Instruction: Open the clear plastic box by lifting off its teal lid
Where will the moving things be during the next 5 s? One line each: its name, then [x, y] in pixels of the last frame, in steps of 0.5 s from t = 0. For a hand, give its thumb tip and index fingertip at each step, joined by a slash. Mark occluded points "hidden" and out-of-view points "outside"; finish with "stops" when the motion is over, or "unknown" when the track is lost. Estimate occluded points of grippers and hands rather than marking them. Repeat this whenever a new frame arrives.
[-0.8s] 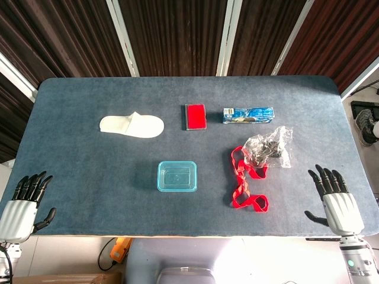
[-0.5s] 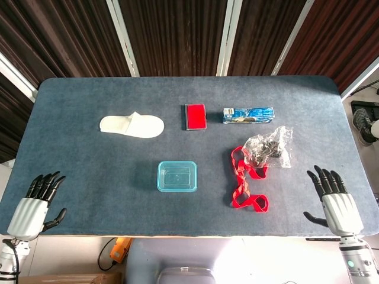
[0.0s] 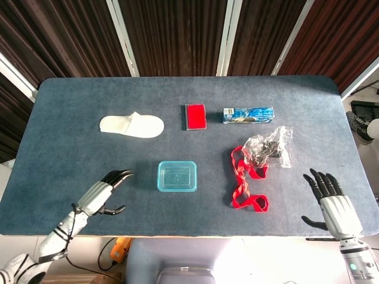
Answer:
clear plastic box: [177, 176] [177, 176] [177, 176] [177, 175] [179, 175] [181, 178] [182, 188] [182, 192] stops
teal lid: [177, 176] [177, 176] [177, 176] [177, 175] [179, 175] [181, 178] [182, 188] [182, 192] stops
left hand: [126, 206]/[134, 174] [147, 198]/[156, 167] [162, 192]/[171, 162] [166, 191]/[174, 160] [169, 191]/[177, 159] [171, 194]/[179, 164] [170, 203]/[181, 174] [170, 207]/[181, 179] stops
right hand: [302, 217]/[304, 175] [304, 216]/[307, 174] [306, 216]/[309, 173] [306, 217]/[309, 174] [306, 217]/[309, 174] [301, 218]/[302, 175] [260, 214]/[250, 180] [216, 215]/[203, 195] [204, 214]/[195, 197] [200, 212]/[192, 196] [197, 211]/[190, 196]

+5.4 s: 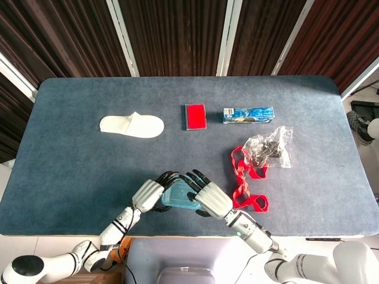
teal lid: [182, 192] [182, 191] [182, 190] [182, 190] [180, 191] [181, 190] [183, 189] [186, 187] [211, 177] [234, 177] [235, 183]
left hand: [171, 206]/[181, 178] [171, 206]/[181, 178] [170, 206]/[181, 179] [169, 208]/[182, 180] [169, 209]/[181, 181] [170, 209]/[182, 180] [171, 209]/[184, 178] [171, 202]/[182, 175] [138, 191]/[145, 163] [115, 195]/[120, 167] [99, 200]/[100, 171]
right hand: [196, 211]/[189, 195] [196, 210]/[189, 194] [195, 208]/[189, 192] [196, 205]/[187, 188] [195, 205]/[184, 189] [195, 203]/[184, 188] [195, 201]/[185, 186] [197, 198]/[189, 183] [226, 188]/[218, 174] [247, 188]/[238, 173] [253, 196]/[235, 170]

